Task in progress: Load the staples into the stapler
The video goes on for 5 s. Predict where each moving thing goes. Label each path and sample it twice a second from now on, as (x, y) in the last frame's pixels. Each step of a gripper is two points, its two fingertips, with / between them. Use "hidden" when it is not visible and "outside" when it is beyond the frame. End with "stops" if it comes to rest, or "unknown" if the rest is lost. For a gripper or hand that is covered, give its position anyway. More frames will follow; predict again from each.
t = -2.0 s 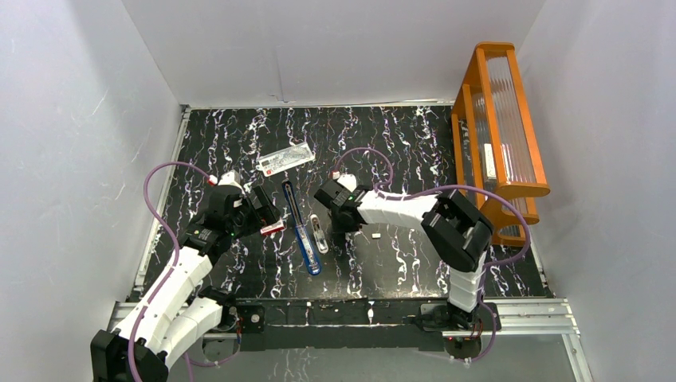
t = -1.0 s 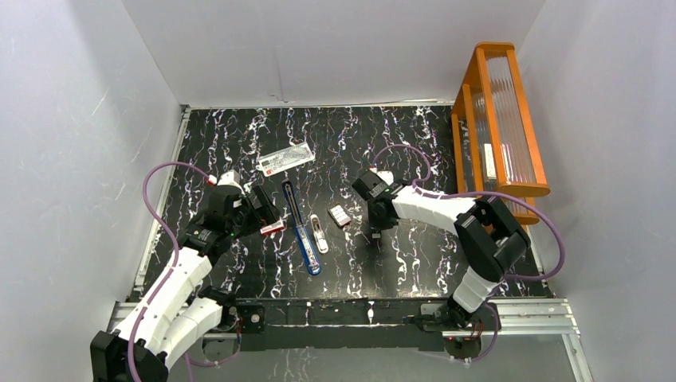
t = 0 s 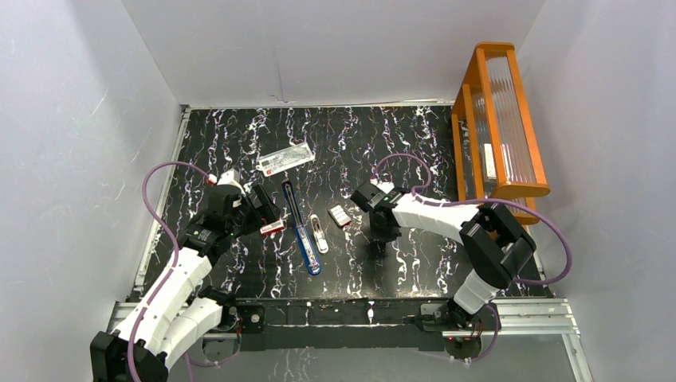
robot's right gripper: (381, 240)/(386, 240) (369, 233)/(384, 232) (371, 235)/(382, 234) (374, 235)/(379, 234) (360, 231)/(366, 230) (323, 228)/(328, 226) (318, 231)/(323, 230) stops

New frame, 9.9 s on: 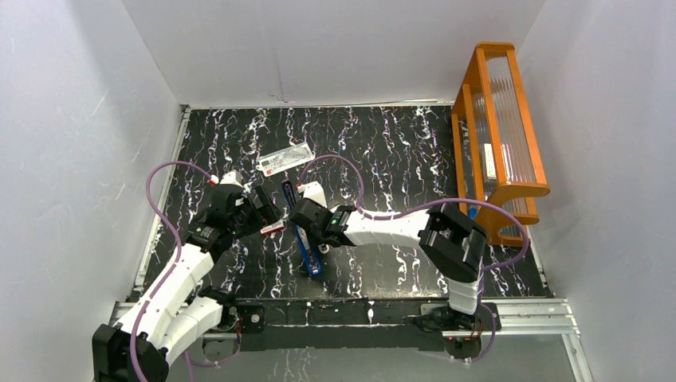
robot's left gripper: (256, 223)/(280, 212) (256, 223)/(280, 212) (256, 223)/(280, 212) (259, 222)/(284, 212) (266, 217)/(290, 208) (274, 214)/(297, 207) (294, 219)/(312, 216) (293, 223)/(313, 218) (302, 226)/(314, 223) (308, 225)/(317, 224) (320, 230)/(328, 231)
robot's right gripper: (311, 235)/(319, 233) (314, 239)/(321, 236) (314, 237)/(321, 235) (323, 236)/(331, 234) (321, 254)/(322, 254) (320, 253)/(321, 252) (324, 248)/(327, 248) (335, 252)/(346, 251) (338, 249)/(345, 249) (331, 246)/(337, 246) (331, 244)/(336, 245)

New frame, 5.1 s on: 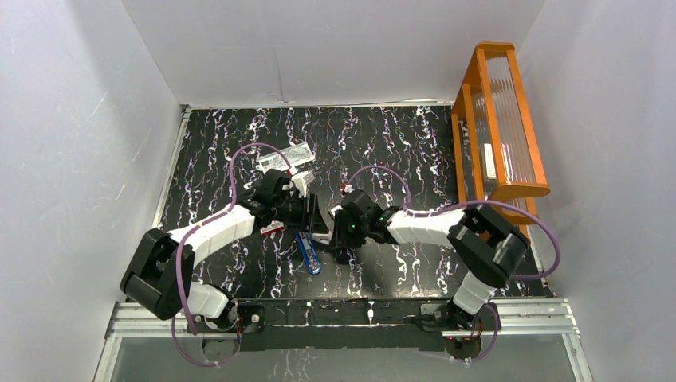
blue stapler: (301, 229) (301, 229) (301, 229) (301, 229) (301, 229) (301, 229) (301, 229) (301, 229) (301, 233) (306, 242) (307, 244)
robot's left gripper: (320, 231)/(328, 231) (319, 225)/(328, 224) (319, 230)/(326, 228) (319, 234)/(326, 232) (319, 235)/(325, 234) (309, 212)/(317, 211) (252, 203)/(271, 195) (240, 211)/(262, 201) (241, 212)/(264, 201) (262, 200)/(289, 192) (264, 205)/(286, 196)
robot's right gripper: (331, 245)/(338, 245) (330, 240)/(346, 240) (330, 235)/(339, 236) (331, 236)/(336, 237) (332, 237)/(336, 237) (328, 222)/(335, 222) (309, 256)/(333, 245) (302, 266)/(322, 254) (309, 266)/(320, 259) (328, 274)/(336, 263) (325, 276)/(341, 257)

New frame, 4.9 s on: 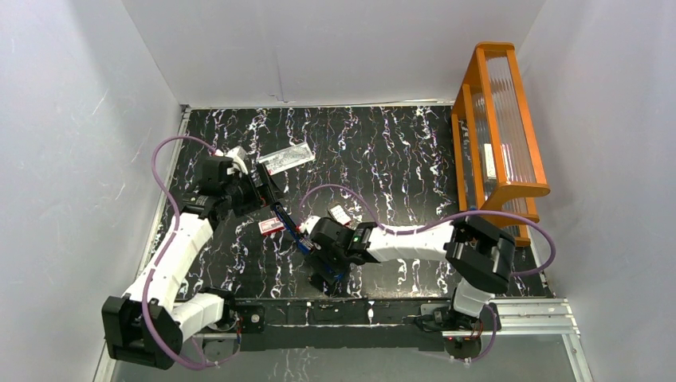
blue stapler: (307, 244) (307, 244) (307, 244) (311, 248) (317, 255) (321, 260) (321, 261) (321, 261) (318, 256) (317, 251) (317, 249)
robot's left gripper: (263, 205)/(285, 196) (280, 210)/(292, 198) (285, 210)/(292, 203) (289, 213)/(295, 205) (296, 228)/(302, 219) (296, 234)/(304, 224) (303, 246)/(312, 239) (308, 250)/(314, 247) (301, 240)/(310, 236) (265, 200)/(292, 195) (211, 183)/(246, 178)
robot's right gripper: (324, 277)/(340, 258) (335, 266)/(354, 257) (341, 274)/(354, 273) (316, 248)/(332, 243) (312, 251)/(327, 243) (328, 268)/(344, 261) (330, 273)/(342, 267) (328, 273)/(336, 269) (323, 266)/(332, 264) (330, 222)/(354, 214) (390, 193)/(426, 188)

